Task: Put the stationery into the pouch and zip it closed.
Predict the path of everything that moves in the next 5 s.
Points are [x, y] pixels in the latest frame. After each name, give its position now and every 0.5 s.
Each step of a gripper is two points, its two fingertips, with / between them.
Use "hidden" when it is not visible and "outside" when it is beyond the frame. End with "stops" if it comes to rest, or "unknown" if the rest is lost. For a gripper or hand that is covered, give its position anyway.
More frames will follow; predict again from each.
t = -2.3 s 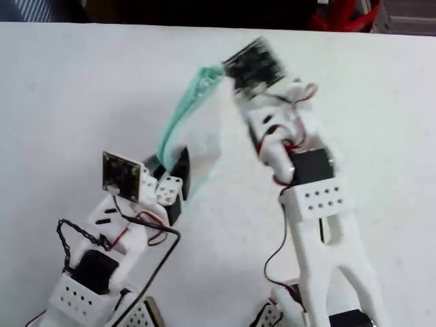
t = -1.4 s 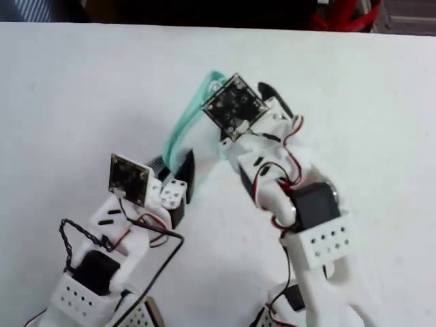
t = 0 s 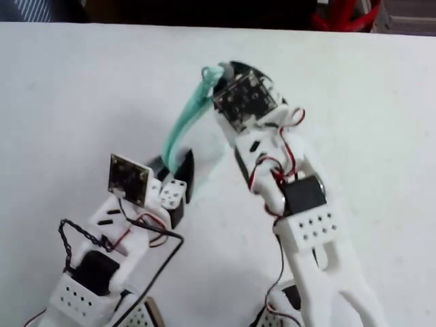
clear zip pouch with teal trim: [198, 135] [200, 133] [201, 133] [194, 120] [194, 78] [204, 97] [217, 134] [222, 149] stops
left gripper: [185, 149]/[191, 149] [186, 147]/[192, 147] [186, 148]/[192, 149] [181, 135]/[188, 136] [188, 88]/[195, 89] [218, 107]/[229, 112] [254, 145]/[268, 153] [206, 131]/[222, 141] [104, 83]/[119, 94] outside outside
right gripper: [221, 72]/[230, 62] [238, 52]/[244, 47] [254, 47]/[260, 44] [301, 87]/[341, 68] [325, 138]/[371, 124] [332, 152]/[377, 145] [336, 157]/[381, 155] [326, 156]/[365, 155] [307, 153]/[335, 148] [275, 145]/[283, 141] [338, 253]/[346, 249]

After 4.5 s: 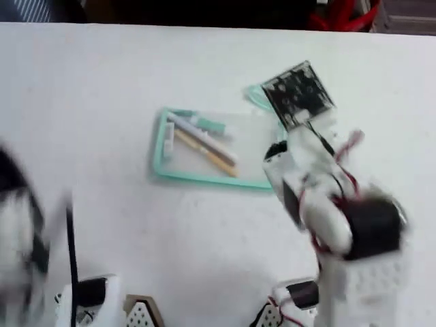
left gripper: outside outside outside [80, 183]/[85, 183] [124, 204]/[130, 205] [131, 221]/[137, 221] stops
right gripper: [275, 145]/[283, 141] [338, 253]/[346, 249] [330, 248]/[337, 245] [299, 223]/[305, 221] [259, 201]/[265, 199] [259, 227]/[265, 225] [263, 226]/[269, 224] [266, 225]/[272, 224] stops

